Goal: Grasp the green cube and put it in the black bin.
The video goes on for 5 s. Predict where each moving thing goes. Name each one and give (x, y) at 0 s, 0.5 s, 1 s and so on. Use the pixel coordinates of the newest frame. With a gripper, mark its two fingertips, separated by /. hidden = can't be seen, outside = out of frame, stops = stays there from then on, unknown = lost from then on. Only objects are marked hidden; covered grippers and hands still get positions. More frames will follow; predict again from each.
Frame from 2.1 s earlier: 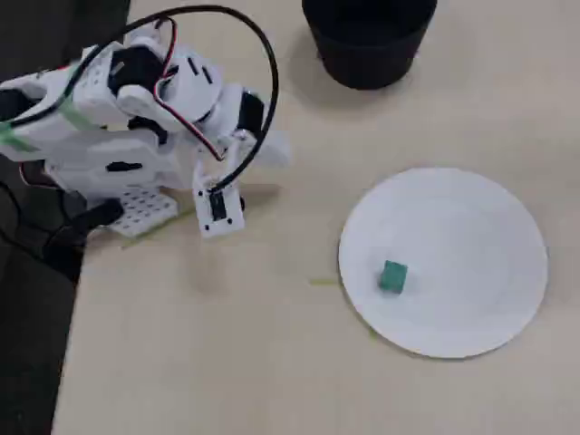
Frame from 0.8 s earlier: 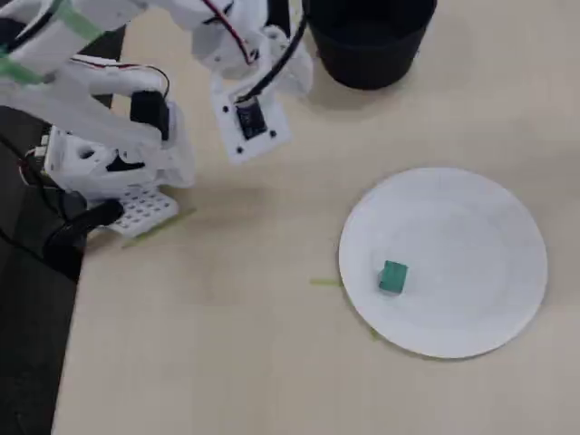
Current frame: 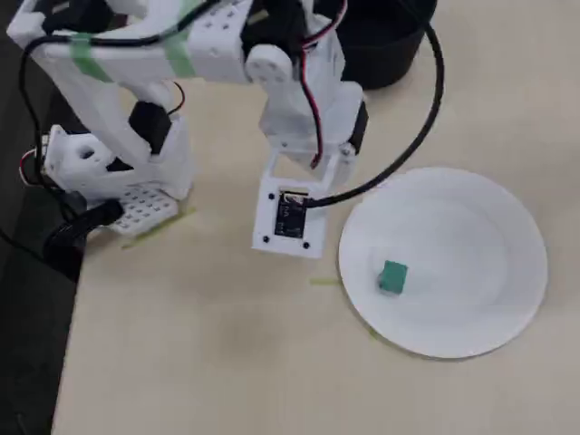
green cube: (392, 276) (392, 276) (392, 276) (392, 276) (392, 276) (392, 276) (392, 276) (390, 275) (414, 205) (455, 101) hidden
white plate: (443, 262) (443, 262) (443, 262) (443, 262) (443, 262) (443, 262) (443, 262) (438, 260) (431, 258) stops
white robot gripper: (339, 163)/(326, 164) (390, 219)/(357, 214) (412, 254)/(370, 245) (415, 260)/(372, 250) (418, 266)/(373, 256) (420, 272)/(375, 261) (417, 278)/(375, 267) (409, 279)/(375, 271) (429, 204)/(402, 204) (471, 96)/(444, 106) outside

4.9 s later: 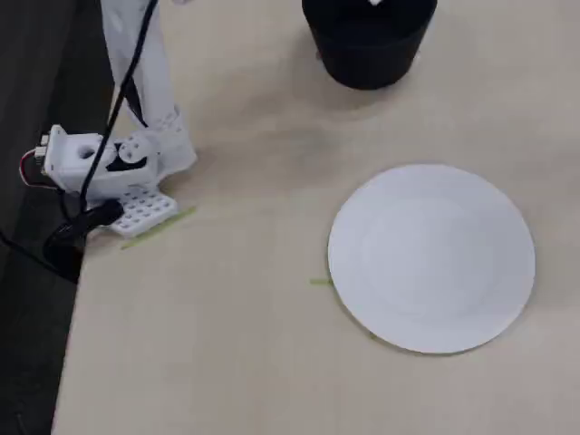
white robot gripper: outside outside outside outside (361, 64)/(355, 73) (325, 116)/(321, 123) (309, 140)/(306, 147) (307, 150)/(304, 158) stops

